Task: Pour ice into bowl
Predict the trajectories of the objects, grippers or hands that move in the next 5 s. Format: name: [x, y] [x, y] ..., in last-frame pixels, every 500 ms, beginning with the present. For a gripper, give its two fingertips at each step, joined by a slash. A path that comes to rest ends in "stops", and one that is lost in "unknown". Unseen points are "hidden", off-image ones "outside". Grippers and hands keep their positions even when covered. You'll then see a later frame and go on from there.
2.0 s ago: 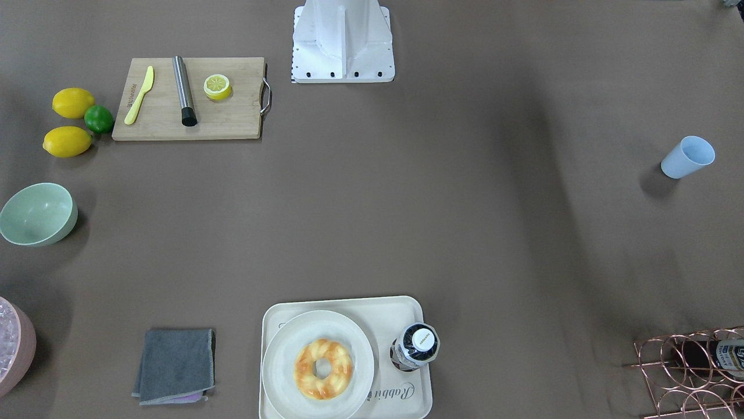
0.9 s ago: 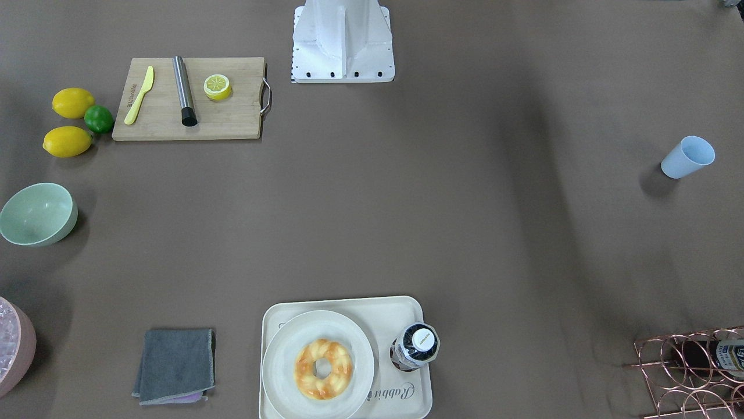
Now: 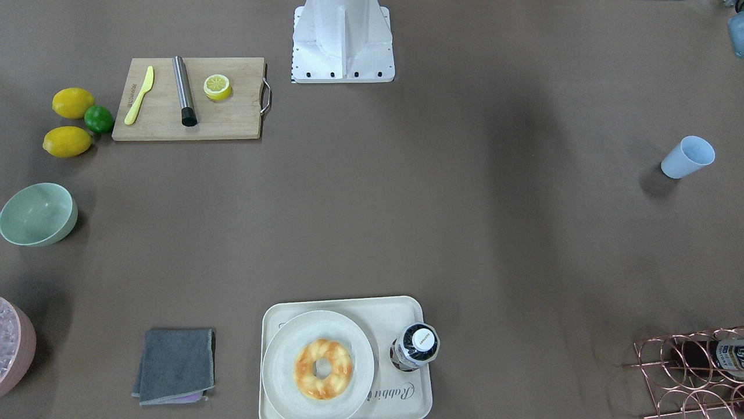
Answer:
mint green bowl: [38, 214] [38, 214] [38, 214] [38, 214] [38, 214] [38, 214] [38, 214] [38, 214] [42, 208] [48, 204] [75, 204]
robot's left gripper: outside [737, 168]/[720, 197] [696, 159]/[686, 192] [695, 137]/[690, 176] [692, 135]/[690, 174] [680, 129]/[679, 167] [668, 129]/[667, 166] [661, 125]/[660, 162] [655, 130]/[658, 166] [658, 137]/[665, 172] [668, 147]/[676, 181]
robot's right gripper: outside outside [10, 229]/outside [20, 230]/outside [23, 223]/outside [40, 221]/outside [39, 219]/outside [28, 218]/[11, 223] [21, 217]/[17, 218] [24, 216]/[20, 217] [32, 213]/[30, 213]

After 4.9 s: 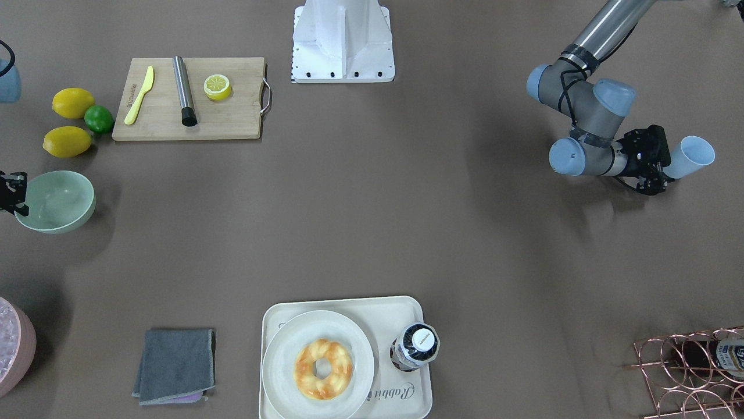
mint green bowl: [55, 201] [125, 209] [196, 216] [266, 223] [314, 214] [361, 205] [403, 198] [411, 196] [413, 198] [407, 205] [405, 208]
light blue cup: [687, 157] [687, 157] [687, 157] [687, 157] [690, 158] [691, 161] [689, 172] [678, 179] [670, 184] [665, 186] [644, 187]
robot's left gripper: [665, 145]/[672, 179] [672, 147]/[680, 182] [675, 146]/[683, 180] [682, 143]/[691, 176] [689, 145]/[697, 175] [689, 153]/[697, 180] [683, 166]/[689, 194] [669, 172]/[673, 201] [665, 174]/[668, 203] [662, 176]/[664, 205] [642, 177]/[644, 208]
robot's right gripper: [28, 213]/[26, 214] [50, 217]/[47, 217] [129, 225]/[126, 225] [227, 228]/[224, 228] [308, 210]/[306, 210] [353, 202]/[350, 202] [377, 197]/[375, 197] [387, 198]/[385, 198] [383, 202]/[380, 202] [381, 213]/[359, 214] [366, 215]/[321, 216]

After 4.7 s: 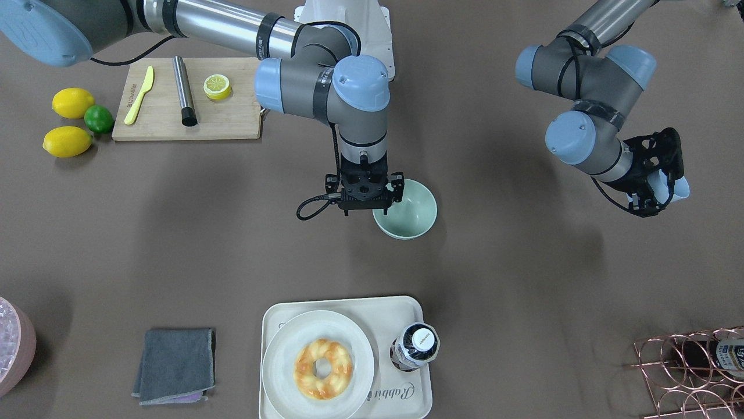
light blue cup: [663, 187] [631, 187] [595, 185] [535, 171] [494, 182] [454, 190] [409, 185] [398, 191] [396, 199] [393, 208] [388, 204]
robot's left gripper: [657, 177]/[659, 207] [629, 176]/[630, 207] [586, 176]/[584, 207] [535, 164]/[529, 193] [497, 177]/[490, 205] [457, 184]/[449, 210] [411, 176]/[404, 201] [383, 189]/[377, 213] [375, 198]/[370, 222] [389, 202]/[388, 226] [381, 198]/[382, 222]
robot's right gripper: [381, 213]/[350, 214] [337, 221]/[287, 226] [193, 237]/[137, 248] [39, 227]/outside outside outside outside outside outside outside outside

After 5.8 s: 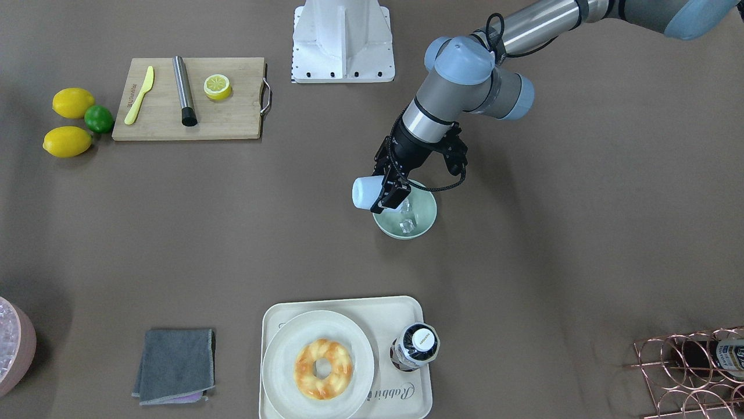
light blue cup: [378, 193] [377, 193] [395, 197] [474, 183] [564, 164] [655, 149] hidden hidden hidden hidden [716, 186]
robot's left gripper: [370, 185]/[374, 209] [372, 189]/[378, 212] [405, 186]/[408, 211] [472, 153]/[476, 181] [555, 149]/[561, 180] [651, 138]/[657, 171] [719, 134]/[725, 166] outside outside [723, 171]/[729, 199] [714, 174]/[721, 203]
robot's right gripper: outside outside outside outside outside outside [57, 229]/[3, 223] [201, 226]/[153, 219] [315, 209]/[270, 204] [377, 207]/[334, 205] [395, 217]/[353, 216]

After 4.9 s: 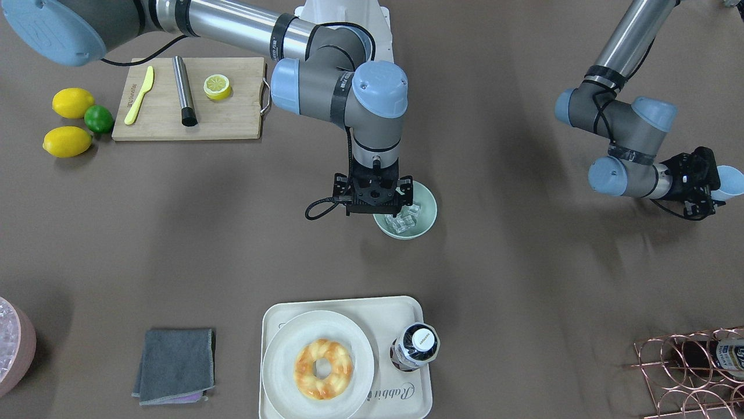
mint green bowl: [405, 208] [405, 208] [405, 209] [412, 211] [370, 220] [327, 230] [299, 236] hidden hidden hidden hidden
clear ice cubes: [402, 216] [402, 216] [403, 217] [409, 218] [369, 227] [329, 237] [302, 243] hidden hidden hidden hidden
robot's left gripper: [715, 174]/[722, 202] [711, 170]/[719, 206] [708, 166]/[715, 203] [710, 160]/[715, 199] [733, 154]/[729, 197] outside outside outside outside outside outside
robot's right gripper: [393, 215]/[350, 214] [396, 220]/[357, 220] [391, 217]/[373, 217] [383, 218]/[381, 218] [363, 232]/[361, 232] [268, 246]/[265, 246] [124, 247]/[121, 248] [4, 237]/[1, 238] outside outside outside

